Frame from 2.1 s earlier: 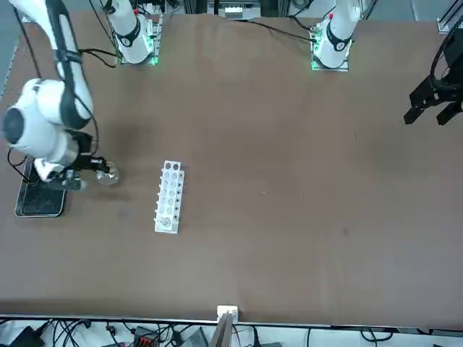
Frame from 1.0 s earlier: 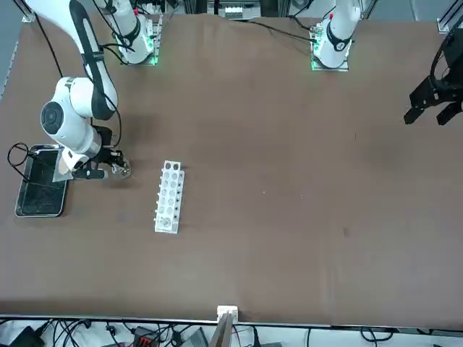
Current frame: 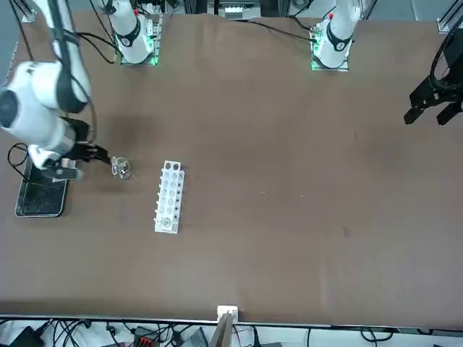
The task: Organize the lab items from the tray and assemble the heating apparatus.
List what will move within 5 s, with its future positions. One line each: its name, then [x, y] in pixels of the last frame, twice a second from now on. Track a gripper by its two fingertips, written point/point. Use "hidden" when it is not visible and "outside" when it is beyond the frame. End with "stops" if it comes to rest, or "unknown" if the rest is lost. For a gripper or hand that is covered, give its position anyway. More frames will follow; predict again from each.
left gripper: [110, 163]/[107, 152] [68, 157]/[64, 145] [39, 153]/[34, 144] [33, 154]/[28, 149] [34, 156]/[31, 151] [34, 156]/[32, 151] [36, 157]/[34, 152] stops

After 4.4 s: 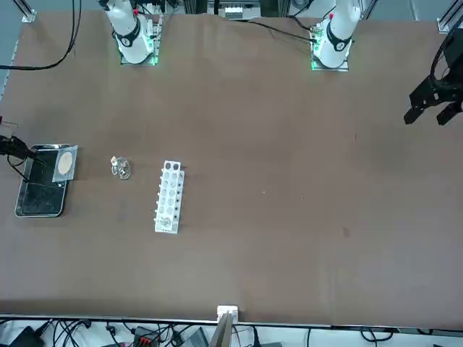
black metal tripod stand: [28, 162] [28, 162] [28, 162] [28, 162] [28, 162] [27, 162] [26, 164] [22, 167] [19, 168] [29, 167] [54, 166]
left gripper: [38, 158]/[35, 153] [38, 158]/[36, 154] [38, 158]/[36, 154] [37, 158]/[36, 154] [36, 158]/[35, 154] [36, 158]/[35, 154] [35, 160]/[34, 155] [30, 161]/[30, 157] [27, 162]/[27, 157] [37, 160]/[37, 155] [65, 161]/[64, 156]

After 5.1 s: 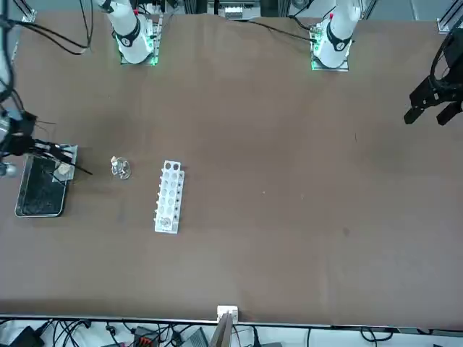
black metal tripod stand: [61, 166] [86, 164] [101, 163] [107, 160] [113, 159] [115, 160] [117, 160] stops
left gripper: [72, 161]/[72, 156] [96, 166]/[96, 160] [111, 168]/[111, 163] [116, 165]/[116, 160] [121, 164]/[121, 159] [124, 165]/[124, 160] [126, 166]/[126, 161] [128, 167]/[128, 162] [130, 169]/[129, 161] [131, 171]/[129, 160] [122, 165]/[119, 154]

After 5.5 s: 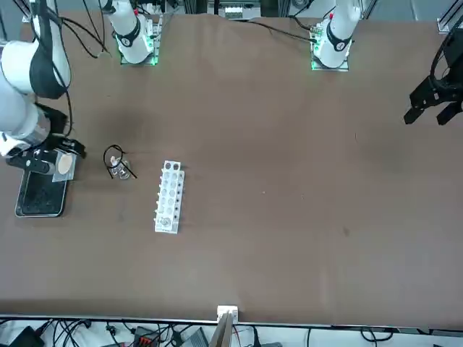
left gripper: [85, 158]/[84, 147] [71, 160]/[72, 151] [77, 166]/[77, 158] [83, 171]/[82, 165] [87, 171]/[85, 165] [85, 169]/[83, 164] [83, 169]/[82, 164] [81, 168]/[81, 164] [81, 168]/[80, 165] [79, 169]/[78, 166] [75, 169]/[75, 166]

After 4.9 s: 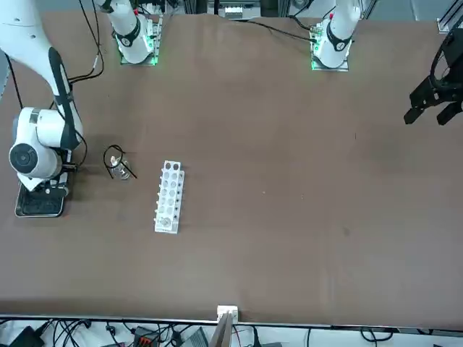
square wire gauze with white centre: [59, 164] [55, 165] [52, 166] [50, 166] hidden hidden hidden hidden [58, 166] [77, 161] [93, 158]
left gripper: [76, 169]/[76, 166] [73, 169]/[73, 166] [70, 169]/[70, 166] [67, 169]/[67, 166] [60, 168]/[60, 165] [52, 167]/[52, 164] [36, 168]/[36, 165] [26, 166]/[26, 163] [58, 163]/[58, 160] [78, 160]/[78, 158] [95, 158]/[95, 155]

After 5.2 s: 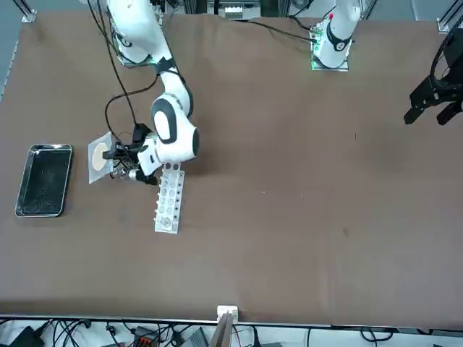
square wire gauze with white centre: [101, 157] [105, 156] [109, 155] [109, 155] [110, 154] stops
left gripper: [103, 156]/[103, 153] [107, 156]/[107, 153] [112, 155]/[112, 153] [113, 155]/[113, 152] [113, 154]/[113, 151] stops

